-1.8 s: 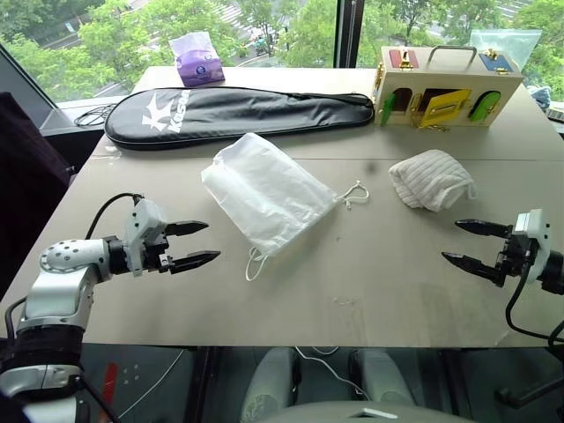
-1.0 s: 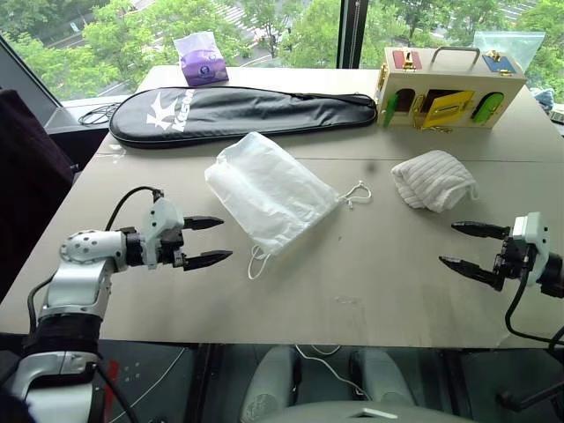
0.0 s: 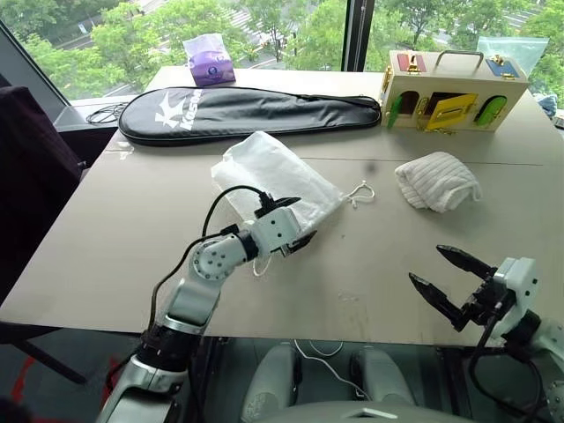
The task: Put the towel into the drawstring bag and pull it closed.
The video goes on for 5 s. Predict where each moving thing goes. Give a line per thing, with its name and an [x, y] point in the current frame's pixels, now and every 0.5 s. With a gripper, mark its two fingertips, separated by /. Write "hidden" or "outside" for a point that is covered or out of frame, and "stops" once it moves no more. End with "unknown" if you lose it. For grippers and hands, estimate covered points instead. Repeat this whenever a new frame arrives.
white drawstring bag: [273, 191] [275, 190] [272, 183] [268, 176] [268, 152] [282, 154] [289, 173] [292, 185] stops
left gripper: [301, 198]/[317, 231] [306, 217]/[320, 249] [292, 209]/[300, 230] [281, 202]/[282, 213] [272, 171]/[275, 174] [269, 164]/[271, 167] [285, 189]/[296, 211] [301, 212]/[313, 243] [301, 219]/[305, 230] [307, 211]/[313, 229] [318, 198]/[323, 227]
right gripper: [436, 247]/[409, 273] [438, 256]/[412, 285] [436, 254]/[408, 283] [434, 251]/[405, 280] [432, 231]/[402, 258] [422, 222]/[394, 249] [424, 225]/[393, 250] stops

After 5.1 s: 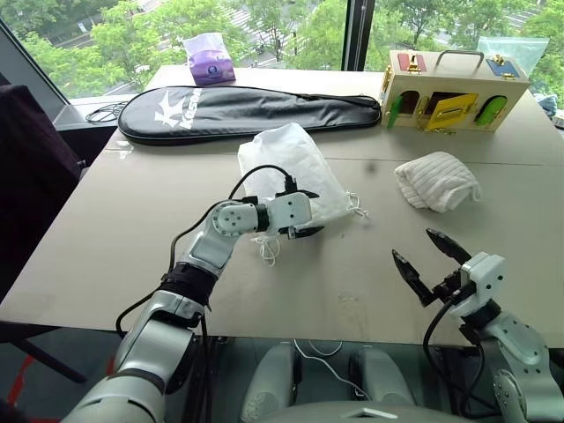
white drawstring bag: [292, 183] [285, 171] [276, 166] [269, 161] [267, 161] [242, 155] [231, 153] [222, 152] [251, 136] [245, 127] [241, 130]
left gripper: [320, 196]/[324, 226] [316, 175]/[323, 205] [294, 175]/[305, 202] [283, 174]/[299, 200] [290, 176]/[302, 204] [260, 169]/[277, 194] [245, 174]/[255, 193] [245, 166]/[249, 173] [248, 125]/[251, 133] [238, 120]/[242, 127] [228, 124]/[232, 128]
right gripper: [426, 229]/[392, 249] [426, 226]/[392, 247] [426, 229]/[393, 250] [426, 232]/[394, 254] [433, 234]/[399, 256] [430, 231]/[397, 254] [428, 229]/[395, 253] [427, 227]/[395, 251] [427, 212]/[396, 237] [429, 211]/[399, 234] [444, 190]/[412, 208]

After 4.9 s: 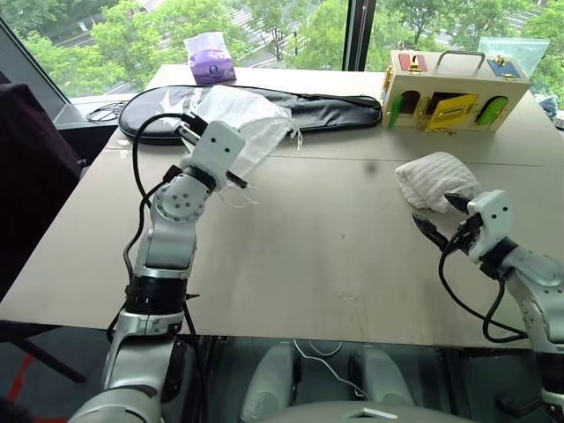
white drawstring bag: [240, 130] [247, 131] [248, 131] [248, 132] [259, 132] [278, 133] [271, 151] [269, 169] [277, 130] [287, 97] [290, 148]
white ribbed towel: [438, 182] [434, 180] [429, 179] [426, 179] [392, 183] [335, 189] [317, 176] [308, 179] [301, 162] [307, 134] [302, 160]
left gripper: [226, 124]/[230, 129] [236, 122]/[240, 127] [240, 122]/[244, 127] [240, 124]/[243, 127] [251, 127]/[254, 130] [270, 131]/[273, 133] [295, 154]/[297, 157] [303, 163]/[305, 165] [312, 168]/[314, 170] [321, 167]/[323, 170] [323, 144]/[325, 147]
right gripper: [444, 194]/[412, 213] [444, 175]/[415, 189] [436, 170]/[413, 181] [425, 175]/[415, 181] [391, 180]/[387, 183] [341, 185]/[336, 189] [323, 170]/[319, 173] [315, 175]/[311, 177] [313, 166]/[309, 169] [318, 147]/[314, 151] [317, 155]/[299, 167]

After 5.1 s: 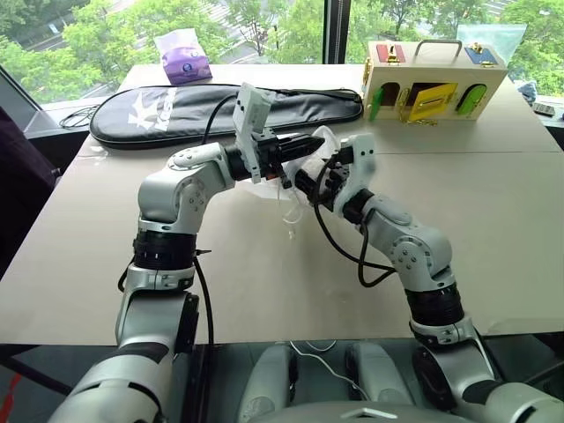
white drawstring bag: [289, 165] [296, 166] [300, 164] [303, 162] [305, 166] [301, 165] [301, 164] [301, 162] [304, 168] [309, 169] [309, 169]
white ribbed towel: [300, 170] [309, 174] [311, 172] [313, 170] [316, 172] [312, 169] [312, 169] [312, 168] [306, 169] stops
left gripper: [323, 137]/[324, 141] [320, 144]/[322, 147] [325, 147]/[327, 150] [330, 150]/[332, 154] [321, 136]/[323, 140] [319, 127]/[321, 130] [319, 125]/[321, 128] [318, 124]/[320, 127] [274, 116]/[284, 128] [272, 222]/[281, 243] [293, 214]/[301, 233]
right gripper: [316, 159]/[293, 174] [335, 173]/[304, 189] [330, 168]/[304, 184] [325, 164]/[304, 180] [339, 145]/[317, 161] [367, 155]/[338, 176] [359, 168]/[333, 188] [363, 168]/[355, 174] [376, 151]/[372, 155] stops

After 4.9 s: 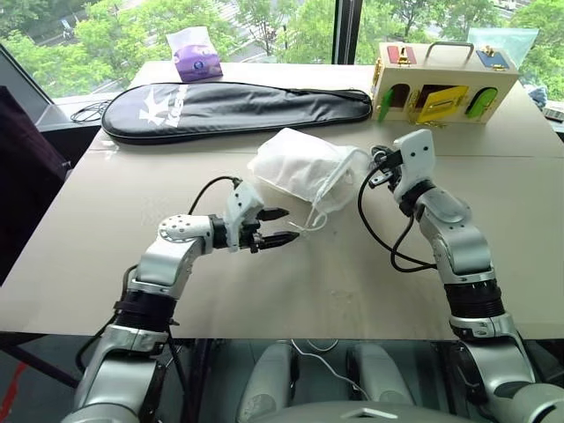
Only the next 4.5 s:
white drawstring bag: [309, 169] [308, 169] [315, 168] [342, 95] [335, 119] [329, 136] [332, 167] [335, 180] stops
white ribbed towel: [308, 169] [308, 169] [314, 168] [336, 115] [334, 126] [330, 142] [334, 171] [336, 182] stops
left gripper: [290, 212]/[300, 234] [304, 222]/[307, 229] [276, 181]/[279, 183] [210, 36]/[214, 40] [132, 94]/[136, 96] [137, 129]/[141, 130] [211, 173]/[223, 193] [219, 196]/[235, 225] [203, 204]/[221, 229] [204, 210]/[221, 235]
right gripper: [375, 147]/[372, 151] [375, 147]/[372, 151] [409, 147]/[405, 151] [485, 34]/[479, 38] [534, 83]/[530, 86] [507, 116]/[501, 119] [455, 183]/[440, 205] [460, 209]/[441, 239] [468, 221]/[447, 249] [465, 218]/[446, 249]

